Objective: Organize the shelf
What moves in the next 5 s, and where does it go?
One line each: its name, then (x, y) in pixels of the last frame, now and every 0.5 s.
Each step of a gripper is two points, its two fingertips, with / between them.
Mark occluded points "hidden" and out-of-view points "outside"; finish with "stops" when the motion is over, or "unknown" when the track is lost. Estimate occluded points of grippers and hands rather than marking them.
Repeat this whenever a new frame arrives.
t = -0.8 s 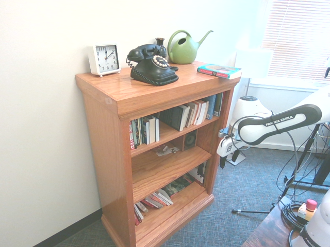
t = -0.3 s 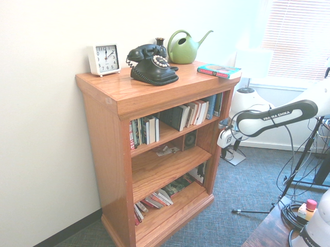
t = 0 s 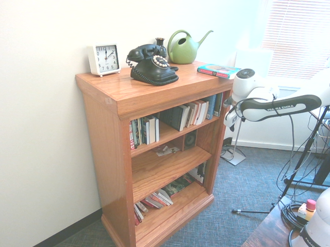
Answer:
teal and red book: (219, 71) (219, 71) (219, 71) (219, 71) (219, 71) (219, 71) (219, 71) (219, 70) (217, 65) (228, 53) (234, 81)
robot gripper: (232, 131)/(243, 125) (238, 107)/(247, 97) (234, 98)/(238, 84) (228, 88)/(230, 73) (224, 83)/(226, 67) (223, 81)/(225, 66) (223, 77)/(224, 69) (223, 75)/(224, 69) (223, 71)/(225, 66) (235, 61)/(238, 57) (242, 91)/(246, 87)

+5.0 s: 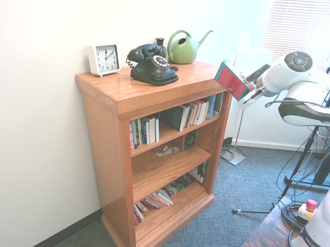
teal and red book: (234, 81) (219, 109) (204, 122) (190, 128) (181, 130) (178, 129) (171, 127) (166, 126) (163, 126) (161, 125) (160, 125)
robot gripper: (242, 91)/(246, 87) (227, 118)/(231, 114) (212, 130)/(216, 127) (199, 135)/(203, 132) (190, 136)/(194, 132) (185, 133)/(189, 130) (177, 132)/(181, 128) (171, 132)/(175, 129) (167, 131)/(171, 128) (165, 131)/(170, 127) (164, 132)/(172, 127)

